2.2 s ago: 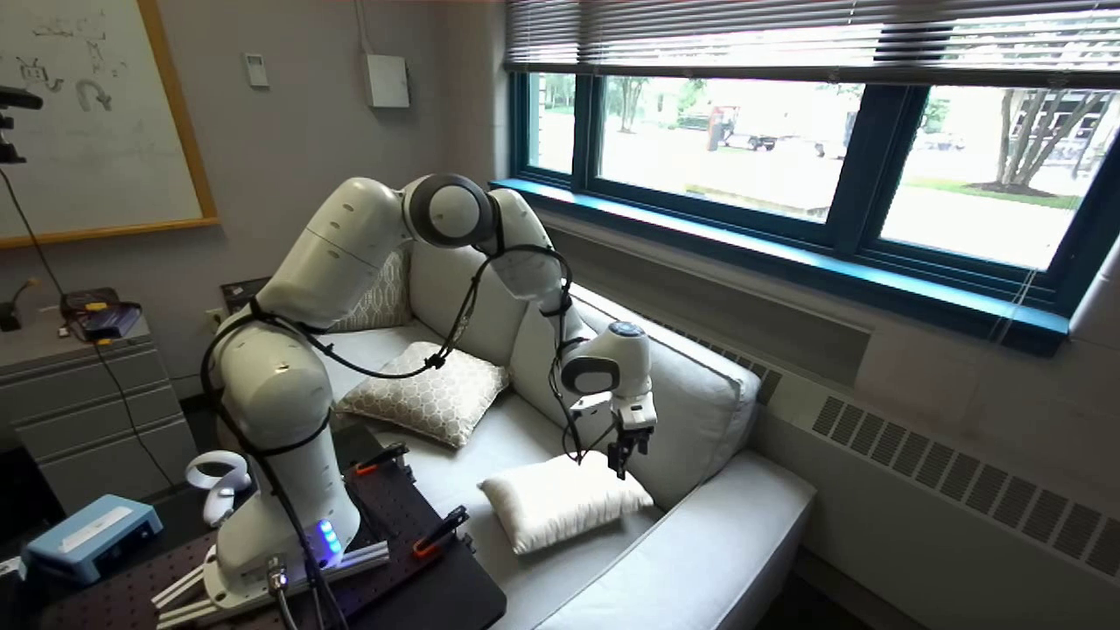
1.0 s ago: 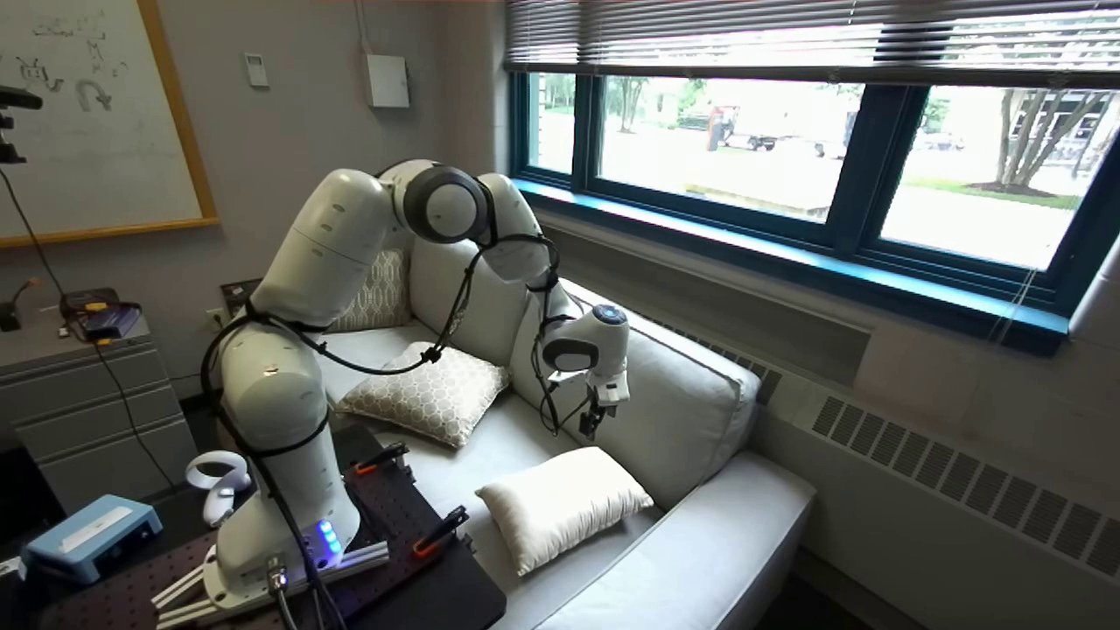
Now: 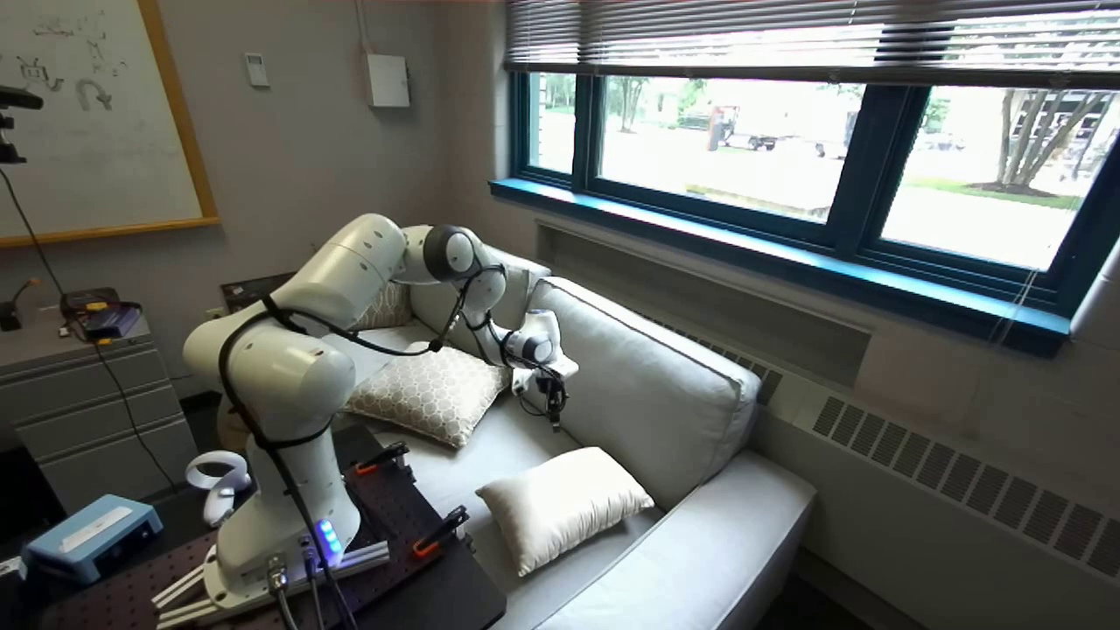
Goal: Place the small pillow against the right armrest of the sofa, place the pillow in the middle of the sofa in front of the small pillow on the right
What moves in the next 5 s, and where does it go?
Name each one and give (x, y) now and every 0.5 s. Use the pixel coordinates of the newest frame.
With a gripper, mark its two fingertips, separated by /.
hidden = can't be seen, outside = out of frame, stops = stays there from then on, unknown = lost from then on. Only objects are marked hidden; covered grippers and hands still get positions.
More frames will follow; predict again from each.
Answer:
small white pillow: (563, 508) (563, 508) (563, 508) (563, 508) (563, 508) (563, 508) (564, 508) (565, 508) (572, 511) (580, 516) (599, 525)
gripper: (558, 429)/(557, 413) (564, 468)/(558, 461) (560, 459)/(550, 455) (557, 443)/(547, 440) (553, 456)/(543, 454) (564, 457)/(555, 455) (542, 461)/(531, 459) (548, 465)/(536, 471) (566, 466)/(560, 475) (586, 464)/(585, 465) (625, 494)/(626, 494)

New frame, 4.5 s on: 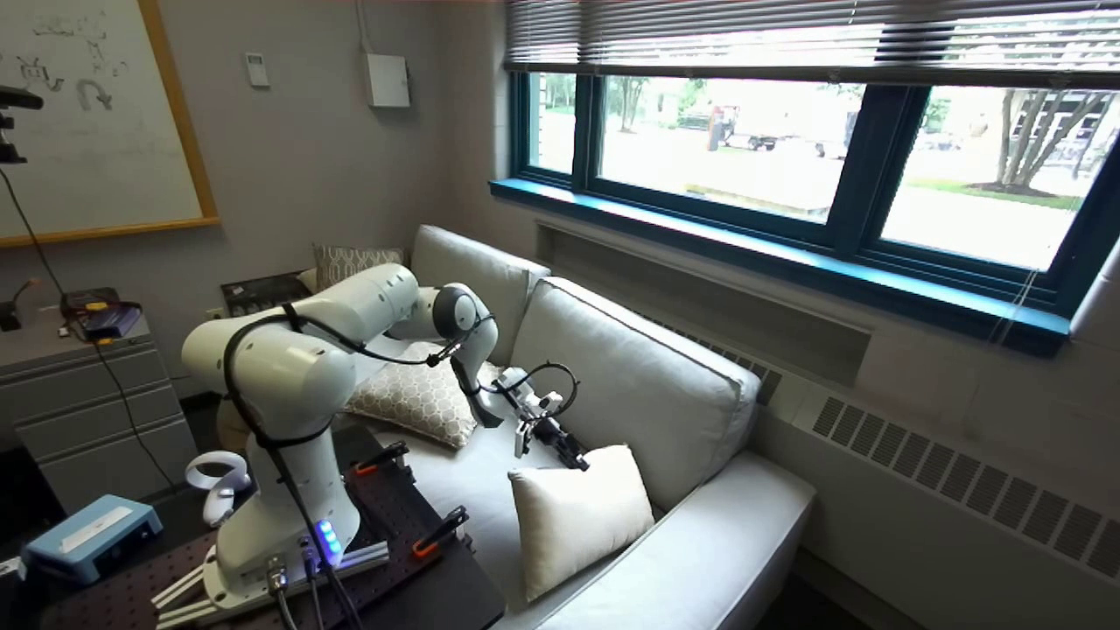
small white pillow: (581, 516) (600, 526) (614, 539) (614, 539) (602, 527) stops
gripper: (588, 465)/(588, 466) (628, 498)/(628, 498) (655, 558)/(656, 558) (656, 592)/(660, 588) (638, 586)/(649, 566) (633, 557)/(647, 535) (643, 526)/(659, 503) (634, 431)/(643, 408) (576, 374)/(575, 352) (558, 370)/(556, 348) (560, 359)/(557, 337)

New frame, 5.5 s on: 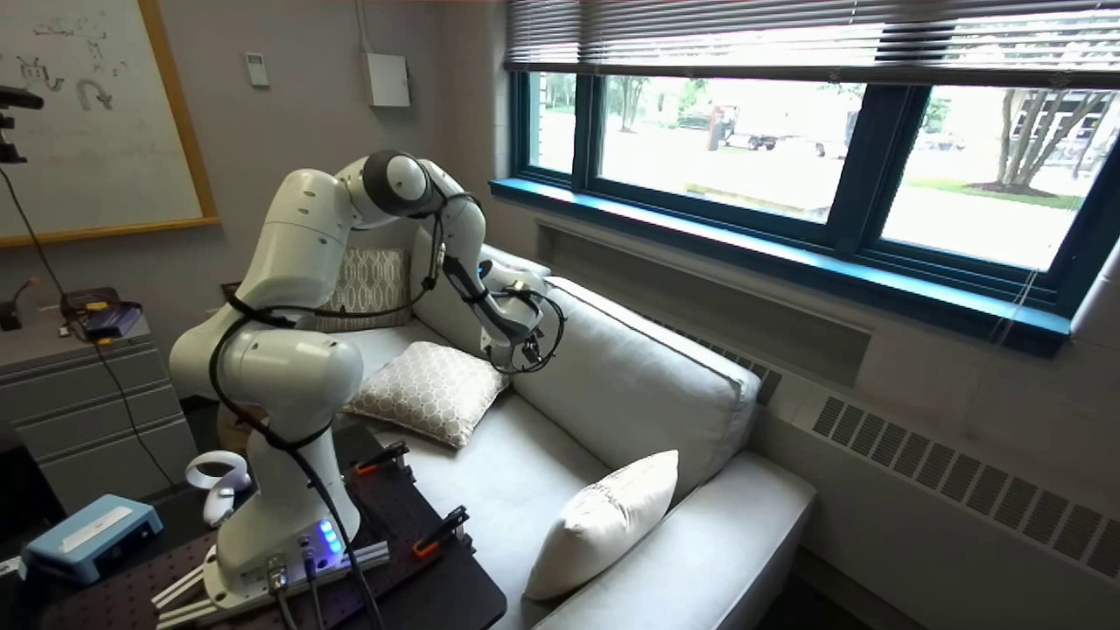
gripper: (543, 360)/(541, 336) (518, 406)/(528, 382) (486, 383)/(503, 363) (479, 378)/(497, 358) (482, 364)/(501, 346) (480, 366)/(504, 355) (465, 355)/(490, 352) (456, 362)/(482, 357) (463, 385)/(488, 388) (441, 410)/(465, 420) (446, 421)/(469, 434)

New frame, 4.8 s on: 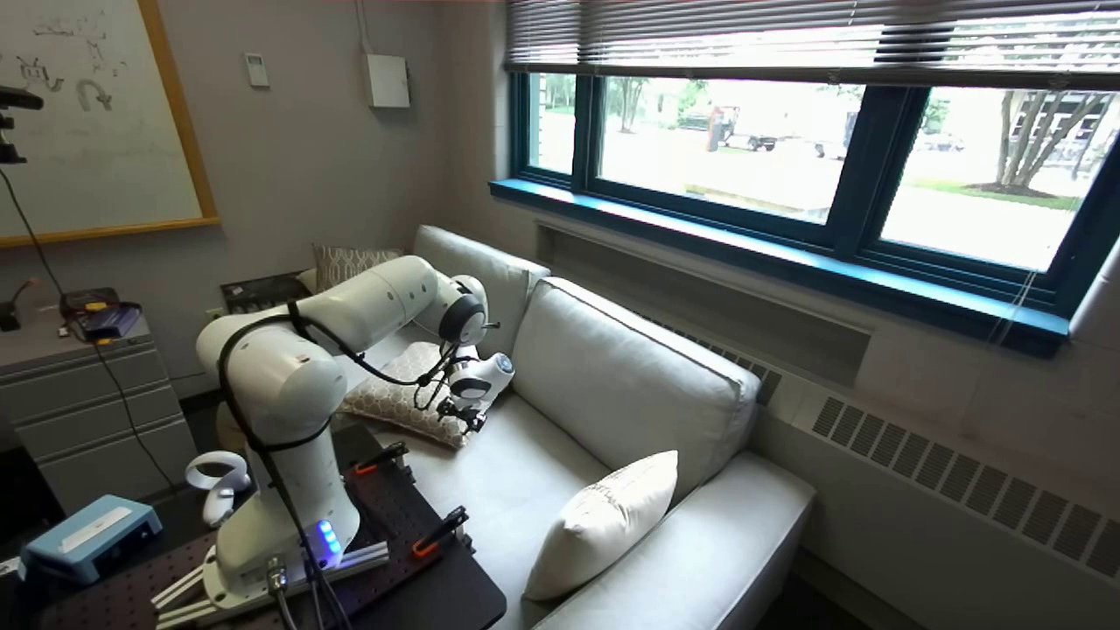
gripper: (441, 419)/(464, 430) (460, 423)/(481, 438) (464, 406)/(483, 422) (452, 401)/(472, 416) (438, 406)/(459, 421) (433, 412)/(453, 427) (440, 415)/(462, 429) (438, 419)/(460, 431) (429, 411)/(451, 425) (427, 412)/(438, 420) (425, 412)/(427, 413)

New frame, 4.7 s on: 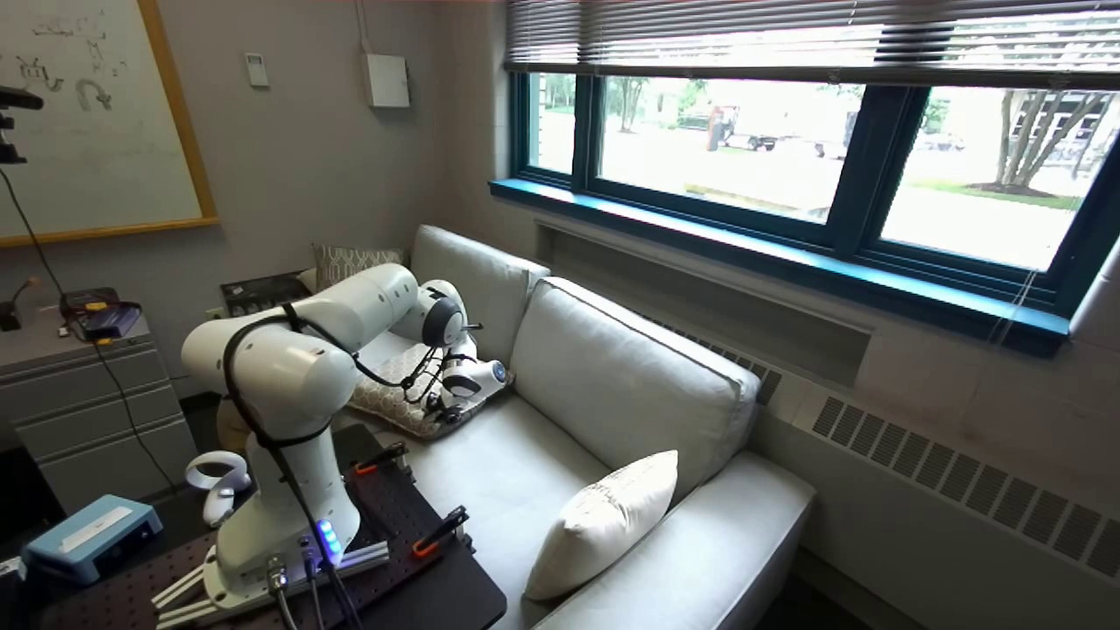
beige patterned pillow: (417, 389) (413, 384) (416, 383) (423, 383) (440, 385) (471, 402) (498, 422) (504, 433) (498, 439) (494, 435) (491, 429)
gripper: (427, 414)/(433, 418) (422, 408)/(423, 408) (434, 403)/(435, 403) (452, 400)/(453, 400) (484, 375)/(485, 375) (534, 365)/(536, 365) (571, 375)/(573, 374) (560, 392)/(562, 392) (542, 391)/(543, 391) (503, 392)/(505, 392) (472, 386)/(473, 387)

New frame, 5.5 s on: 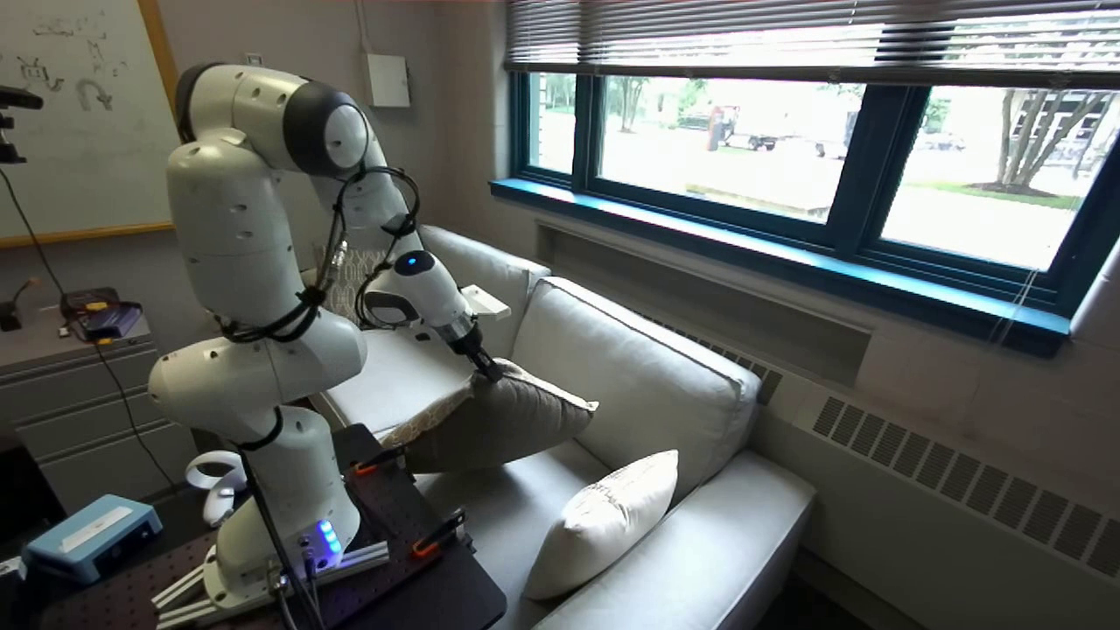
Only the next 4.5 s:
beige patterned pillow: (488, 423) (521, 445) (540, 455) (551, 456) (560, 455) (565, 457) (567, 461) (565, 452) (570, 452) (574, 459)
gripper: (490, 375)/(491, 376) (534, 397)/(535, 398) (563, 413)/(564, 414) (575, 411)/(576, 412) (584, 394)/(586, 394) (583, 389)/(585, 389) (573, 400)/(575, 400) (564, 379)/(566, 378) (582, 384)/(584, 383) (587, 408)/(606, 406)

